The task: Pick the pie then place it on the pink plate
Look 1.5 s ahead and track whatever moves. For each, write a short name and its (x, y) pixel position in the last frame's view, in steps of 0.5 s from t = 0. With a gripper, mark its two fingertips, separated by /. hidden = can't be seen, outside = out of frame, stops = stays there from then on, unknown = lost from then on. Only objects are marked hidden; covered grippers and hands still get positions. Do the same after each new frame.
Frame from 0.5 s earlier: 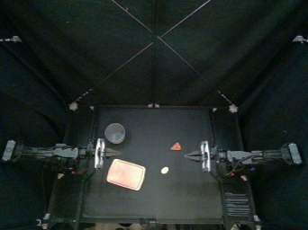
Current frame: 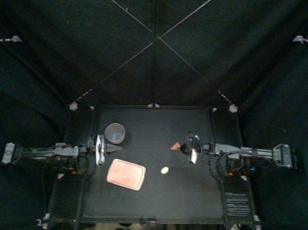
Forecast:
right gripper: (180, 149)/(180, 148) (180, 153)/(183, 145) (177, 152)/(178, 143) (176, 151)/(176, 143)

